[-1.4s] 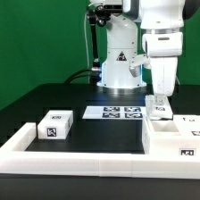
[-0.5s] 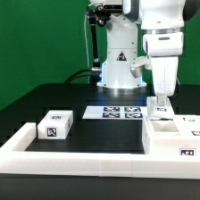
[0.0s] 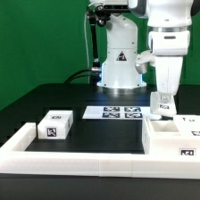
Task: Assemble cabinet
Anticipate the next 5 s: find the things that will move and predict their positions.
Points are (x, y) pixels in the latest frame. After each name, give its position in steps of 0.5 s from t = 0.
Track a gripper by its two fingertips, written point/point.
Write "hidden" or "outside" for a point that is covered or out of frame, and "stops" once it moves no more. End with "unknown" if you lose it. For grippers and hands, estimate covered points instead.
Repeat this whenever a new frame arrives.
white cabinet door with handle: (163, 104) (160, 106) (157, 107) (154, 109) (146, 111) (144, 108) (155, 106) (156, 107) (155, 107) (157, 109) (157, 109)
robot gripper: (165, 102)/(164, 100) (162, 104)/(161, 101) (159, 105)/(158, 102) (156, 106)/(155, 103) (147, 108)/(147, 105) (145, 105)/(144, 102) (155, 104)/(154, 101) (157, 104)/(156, 102) (156, 104)/(155, 101) (158, 106)/(157, 103) (158, 106)/(157, 104)

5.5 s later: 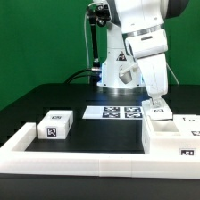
white cabinet door with handle: (157, 109) (158, 112) (154, 111) (153, 107) (153, 107) (156, 107) (158, 107) (157, 109) (158, 113) (159, 114) (164, 119)
robot gripper: (157, 107)/(157, 104) (159, 110)/(158, 107) (154, 108)/(153, 106) (153, 105)/(152, 102) (153, 105)/(152, 102) (156, 104)/(155, 102) (158, 104)/(157, 102) (157, 107)/(156, 104) (159, 111)/(158, 108) (160, 112)/(159, 109) (165, 118)/(164, 115)

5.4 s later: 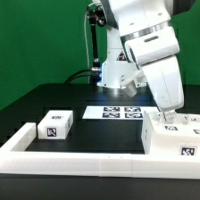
white cabinet door with handle: (168, 122) (167, 124) (166, 126) stops
robot gripper: (170, 122)/(168, 119) (171, 121)/(166, 114) (170, 115)/(163, 103) (169, 111)/(162, 99) (169, 112)/(162, 100) (165, 108)/(160, 96) (159, 104)/(164, 94) (158, 105)/(173, 95) (158, 106)/(183, 97) (158, 107)/(192, 98) (157, 109)/(194, 102)

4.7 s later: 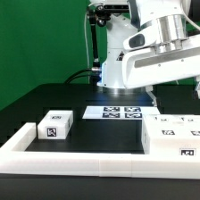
white cabinet door with handle: (166, 126) (166, 126) (166, 126) (166, 126) (166, 126) (166, 126) (166, 126) (166, 126) (166, 126) (166, 126) (162, 117)
white cabinet body: (176, 136) (176, 136) (176, 136) (176, 136) (176, 136) (176, 136) (176, 136) (176, 136) (176, 136) (176, 136) (173, 128)
robot gripper: (158, 107)/(196, 99) (155, 111)/(192, 103) (152, 114)/(188, 108) (159, 116)/(197, 113) (155, 120)/(192, 117) (150, 124)/(188, 120) (152, 126)/(184, 123) (157, 127)/(181, 125) (163, 128)/(177, 127) (163, 128)/(177, 127) (159, 112)/(174, 110)

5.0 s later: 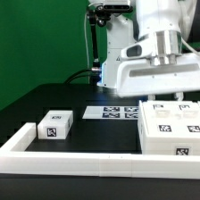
white cabinet door with handle: (162, 117) (162, 110) (163, 106) (164, 101) (166, 100) (167, 104) (168, 108) (169, 114) (170, 120) (171, 127) (171, 128)
white cabinet body: (173, 128) (173, 120) (174, 113) (175, 106) (176, 103) (177, 106) (178, 110) (179, 115) (180, 119) (180, 123) (181, 123)
robot gripper: (159, 112)/(174, 110) (159, 93)/(174, 92) (162, 82)/(178, 80) (165, 70)/(182, 69) (168, 64)/(185, 63) (171, 67)/(188, 65) (173, 69)/(190, 68) (174, 74)/(192, 73) (175, 79)/(193, 78) (167, 81)/(198, 78) (162, 82)/(198, 78)

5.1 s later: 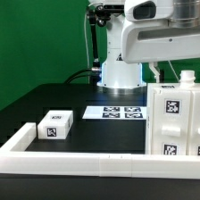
robot gripper: (162, 82)/(198, 78) (144, 73)/(184, 69) (125, 69)/(166, 65) (106, 82)/(145, 79) (87, 96)/(124, 93) (69, 108)/(104, 105) (49, 109)/(84, 107) (31, 109)/(65, 109) (34, 112)/(69, 111) (36, 116)/(71, 115) (38, 118)/(73, 117)

